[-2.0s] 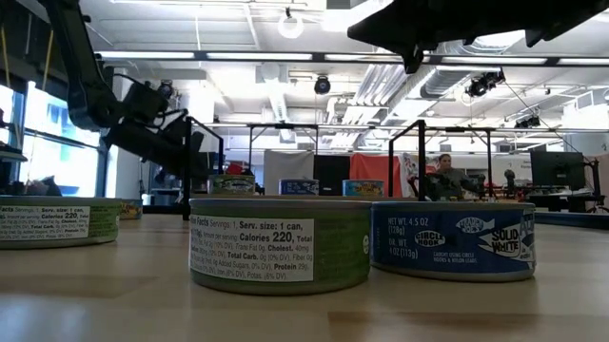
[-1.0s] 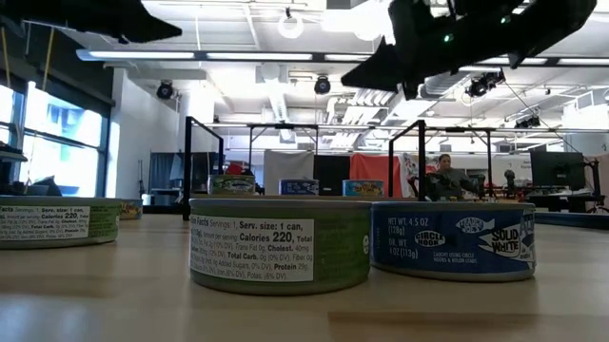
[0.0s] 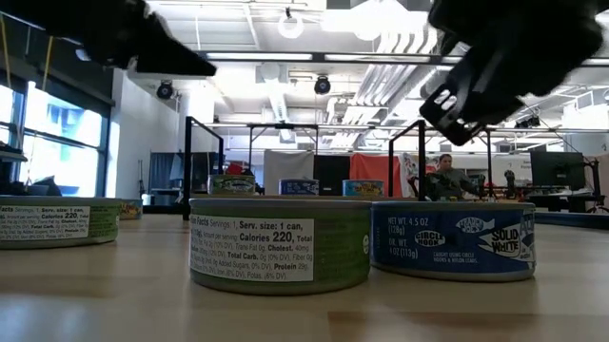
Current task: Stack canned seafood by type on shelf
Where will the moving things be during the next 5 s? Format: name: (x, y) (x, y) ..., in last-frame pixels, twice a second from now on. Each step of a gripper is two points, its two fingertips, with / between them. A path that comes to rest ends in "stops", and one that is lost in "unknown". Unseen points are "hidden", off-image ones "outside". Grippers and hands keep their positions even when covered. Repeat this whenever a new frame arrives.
dark blue tuna can: (453, 240) (393, 232) (332, 223) (310, 219) (312, 218) (314, 217) hidden hidden (315, 195) hidden hidden
green tuna can: (280, 245) (265, 245) (251, 246) (245, 246) stops
robot's left gripper: (217, 71)/(217, 71) (246, 68)/(246, 68) (247, 70)/(247, 70) (242, 100)/(241, 99) (258, 183)/(250, 188) (269, 172)/(262, 179) (266, 139)/(262, 143) (264, 140)/(261, 144) (209, 111)/(205, 114) (193, 103)/(190, 104) (224, 130)/(216, 134)
robot's right gripper: (471, 106)/(456, 119) (419, 208)/(418, 208) (296, 195)/(296, 195) (322, 99)/(322, 99) (318, 197)/(307, 191) (303, 221)/(300, 215) (317, 215)/(310, 200) (314, 227)/(314, 226) (312, 164)/(312, 164) (289, 138)/(289, 138) (296, 153)/(294, 149)

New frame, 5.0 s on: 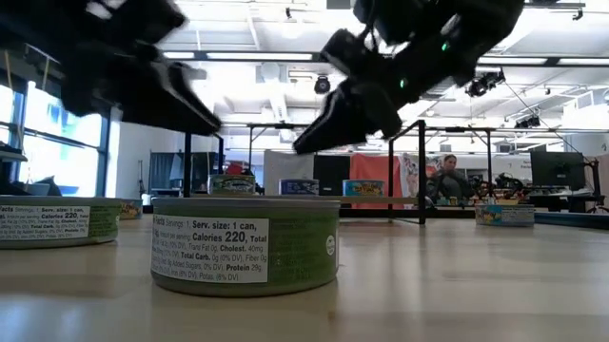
dark blue tuna can: hidden hidden hidden hidden (304, 187) (298, 173) (292, 160) (295, 172) (300, 187) (305, 186) (305, 186)
robot's left gripper: (224, 130)/(216, 134) (298, 190)/(288, 200) (296, 209)/(295, 209) (302, 173)/(302, 173) (305, 167)/(305, 167) (308, 164)/(308, 164) (257, 136)/(257, 136) (199, 114)/(199, 114) (156, 111)/(156, 111) (119, 118)/(120, 119) (115, 135)/(116, 135)
robot's right gripper: (296, 153)/(294, 149) (328, 111)/(325, 114) (345, 133)/(346, 132) (344, 106)/(344, 113) (321, 185)/(314, 160) (316, 198)/(315, 184) (299, 169)/(303, 161) (308, 171)/(309, 162) (302, 187)/(304, 169) (285, 166)/(291, 156) (321, 177)/(322, 175)

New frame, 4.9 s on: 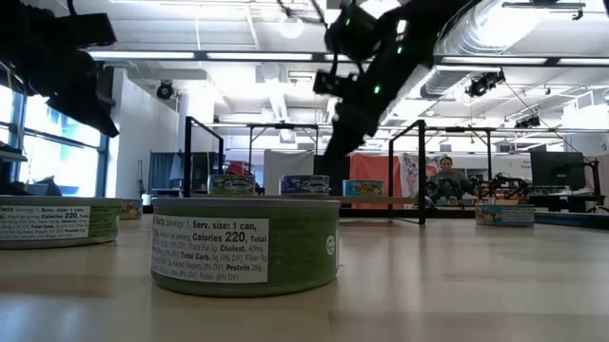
light blue tuna can: (504, 215) (504, 215) (504, 215) (504, 215) (504, 215) (504, 215) (504, 215) (504, 215) (504, 215) (469, 215) (410, 215)
robot's left gripper: (116, 132)/(117, 133) (99, 157)/(101, 158) (91, 167)/(95, 168) (86, 172)/(95, 176) (89, 192)/(100, 198) (110, 203)/(114, 205) (131, 197)/(133, 198) (163, 146)/(168, 145) (188, 125)/(190, 126) (190, 128)/(193, 130) (217, 133)/(213, 134)
robot's right gripper: (323, 166)/(324, 163) (300, 175)/(300, 175) (330, 177)/(331, 176) (316, 178)/(317, 178) (293, 147)/(294, 147) (363, 81)/(363, 81) (467, 118)/(466, 118) (500, 190)/(501, 183) (495, 214)/(500, 203) (497, 217)/(498, 215) (438, 212)/(438, 210)

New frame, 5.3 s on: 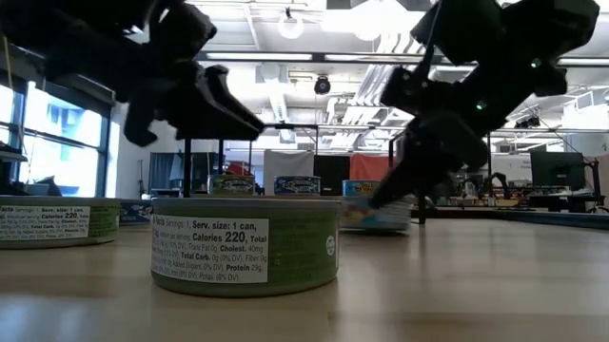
light blue tuna can: (375, 215) (370, 216) (365, 216) (371, 207) (378, 196) (379, 174) (378, 149) (363, 169) (362, 182) (361, 187) (368, 187)
robot's left gripper: (263, 129)/(258, 137) (313, 161)/(299, 187) (336, 202)/(327, 215) (350, 203)/(350, 203) (373, 173)/(373, 173) (381, 160)/(381, 160) (294, 136)/(293, 136) (234, 107)/(234, 106) (222, 103)/(222, 103) stops
robot's right gripper: (379, 212)/(378, 211) (343, 174)/(343, 174) (380, 79)/(378, 83) (413, 85)/(401, 92) (406, 188)/(394, 166) (383, 202)/(380, 179) (386, 155)/(387, 144) (357, 170)/(357, 160) (357, 173)/(356, 153) (351, 169)/(354, 160) (371, 180)/(372, 179)

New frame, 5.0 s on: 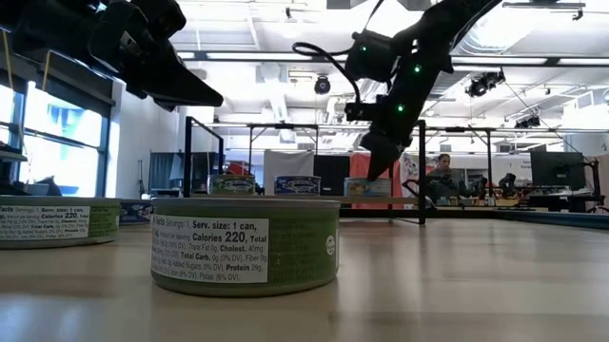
green tuna can: (50, 221) (50, 221) (50, 221) (50, 221) (50, 221) (50, 221) (50, 221) (50, 221) (50, 221) (90, 220) (164, 211)
robot's left gripper: (221, 102)/(221, 102) (223, 98)/(223, 98) (226, 91)/(226, 91) (226, 91)/(226, 91) (226, 91)/(226, 91) (190, 44)/(190, 43) (184, 51)/(184, 51) outside (110, 108)/(75, 105) (71, 212)/(29, 226) (157, 211)/(157, 211)
robot's right gripper: (371, 180)/(372, 179) (359, 149)/(359, 149) (346, 162)/(346, 162) (359, 180)/(359, 180) (357, 176)/(357, 176) (296, 130)/(296, 130) (278, 95)/(278, 95) (335, 74)/(335, 74) (348, 123)/(348, 123) (339, 123)/(339, 123) (334, 120)/(334, 120)

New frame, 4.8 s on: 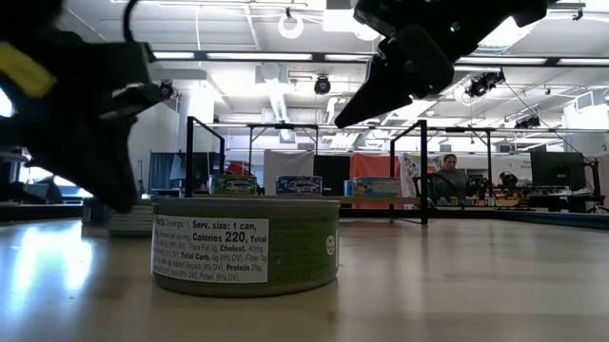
green tuna can: (150, 219) (185, 200) (223, 178) (253, 134) (241, 144) (236, 157) (237, 166) (237, 170) stops
robot's left gripper: (132, 208)/(128, 210) (174, 187)/(174, 187) (209, 165)/(209, 165) (264, 108)/(264, 108) (238, 134)/(238, 134) (245, 151)/(245, 151) (243, 155)/(243, 155) (240, 156)/(241, 159) (253, 125)/(256, 128) (247, 132)/(239, 130) (232, 158)/(227, 154)
robot's right gripper: (337, 124)/(337, 124) (320, 106)/(320, 106) (307, 130)/(307, 130) (346, 163)/(346, 163) (352, 165)/(352, 165) (350, 164)/(350, 164) (350, 164)/(350, 164) (350, 164)/(350, 164) (347, 160)/(347, 160) (321, 161)/(321, 161) (313, 143)/(313, 143)

